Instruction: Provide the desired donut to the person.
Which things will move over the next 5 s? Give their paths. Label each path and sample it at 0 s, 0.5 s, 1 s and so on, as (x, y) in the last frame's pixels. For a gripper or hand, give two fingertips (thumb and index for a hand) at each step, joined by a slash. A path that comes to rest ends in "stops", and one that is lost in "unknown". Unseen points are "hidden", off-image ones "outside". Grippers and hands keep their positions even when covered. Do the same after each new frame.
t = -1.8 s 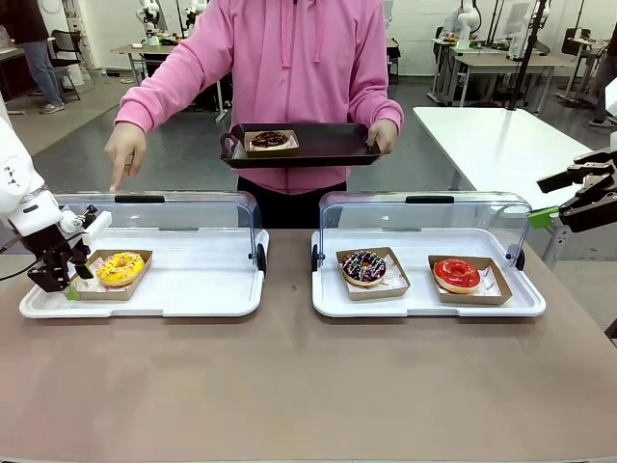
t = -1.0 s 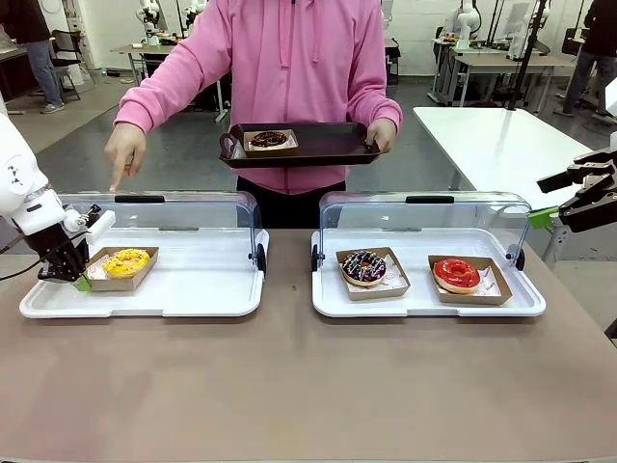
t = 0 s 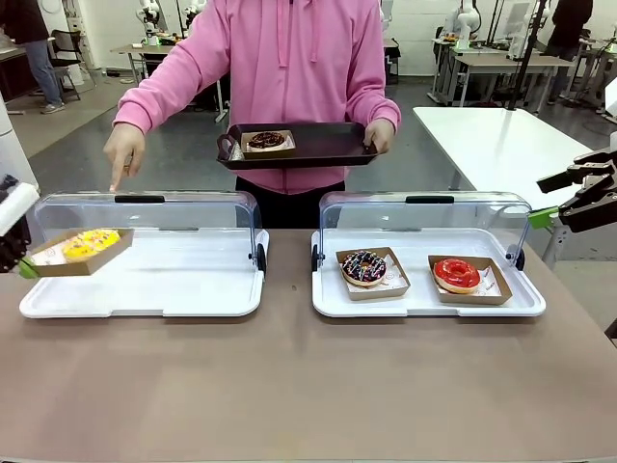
yellow donut in paper box: (81, 252) (55, 213) (44, 200) (43, 199) (42, 198) (42, 198) (42, 198) (42, 198) (53, 179) (80, 131) (156, 108)
chocolate donut in paper box: (268, 144) (266, 146) (256, 145) (247, 144) (243, 146) (239, 153) (234, 163) (231, 170) (231, 173) (229, 174) (226, 175)
black serving tray: (298, 146) (296, 148) (287, 147) (277, 147) (274, 149) (271, 155) (269, 165) (267, 173) (266, 175) stops
hand on the left: (111, 164)/(113, 191) (192, 150)/(186, 168) (215, 140)/(205, 157) (203, 138)/(196, 155) (197, 137)/(193, 154) (191, 140)/(185, 160) (182, 148)/(174, 170) (176, 155)/(168, 177) (175, 159)/(168, 178) stops
hand on the right: (366, 145)/(377, 153) (366, 146)/(376, 156) (361, 143)/(370, 157) (351, 140)/(362, 156) (346, 142)/(359, 157) (350, 152)/(362, 165) (356, 165)/(367, 176) (360, 174)/(371, 183) (360, 173)/(371, 186) stops
robot's left gripper: (38, 278)/(38, 278) (2, 239)/(2, 238) outside outside outside outside outside outside outside (29, 150)/(30, 149) (95, 129)/(95, 128)

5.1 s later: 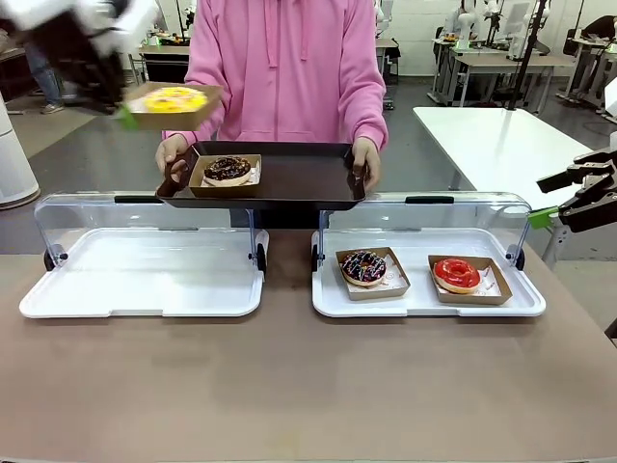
yellow donut in paper box: (174, 105) (257, 113) (282, 138) (302, 159) (303, 167) (303, 169) (303, 160) (303, 151) (387, 133) (449, 135) (490, 152)
chocolate donut in paper box: (226, 176) (225, 176) (224, 176) (223, 176) (223, 176) (224, 174) (228, 166) (232, 158) (359, 148) (449, 153) (503, 170)
black serving tray: (261, 176) (260, 176) (259, 176) (258, 176) (258, 176) (259, 174) (263, 167) (267, 159) (373, 144) (449, 147) (496, 162)
hand on the left: (170, 160)/(165, 178) (170, 160)/(164, 178) (168, 160)/(163, 178) (167, 160)/(162, 177) (167, 160)/(162, 177) (168, 159)/(164, 176) (175, 153)/(171, 171) (181, 147)/(179, 165) (322, 148)/(318, 168) (437, 156)/(432, 174) (519, 171)/(511, 185)
hand on the right: (356, 173)/(367, 188) (355, 173)/(366, 188) (353, 173)/(365, 189) (352, 174)/(364, 189) (352, 174)/(364, 189) (351, 172)/(364, 187) (349, 162)/(362, 175) (346, 151)/(360, 163) (404, 121)/(418, 126) (440, 117)/(453, 120) (460, 128)/(469, 133)
robot's left gripper: (128, 126)/(128, 126) (232, 130)/(232, 129) (270, 158)/(270, 157) (280, 172)/(280, 172) (281, 188)/(284, 170) (282, 186)/(287, 163) (276, 183)/(281, 160) stops

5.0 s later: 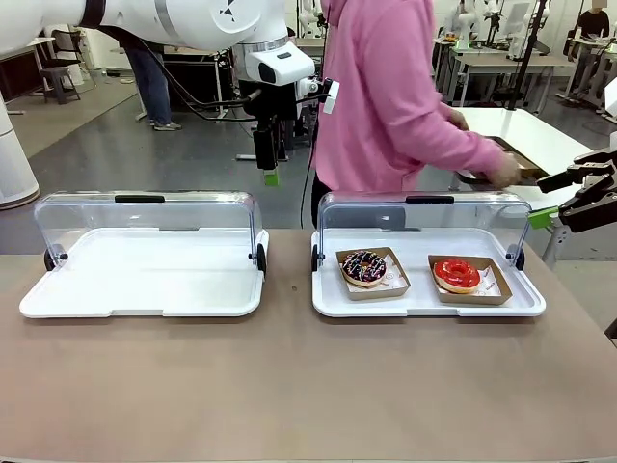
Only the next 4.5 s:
yellow donut in paper box: (490, 152) hidden (509, 163) stops
chocolate donut in paper box: (503, 170) (521, 182) (535, 181) stops
black serving tray: (496, 162) (511, 176) (521, 175) stops
hand on the left: (519, 171)/(511, 185) (552, 183)/(548, 200) (546, 183)/(548, 202) (405, 214)/(400, 227) (359, 224)/(351, 236) (375, 220)/(369, 233) (391, 217)/(386, 230) (384, 218)/(378, 231) (382, 219)/(375, 232) (380, 221)/(373, 233)
hand on the right: (460, 128)/(469, 133) outside (497, 125)/(506, 122) outside outside outside outside outside outside outside
robot's left gripper: (274, 185)/(281, 161) (227, 173)/(231, 152) (117, 235)/(129, 205) (61, 241)/(68, 206) (38, 211)/(42, 179) (41, 201)/(42, 171) stops

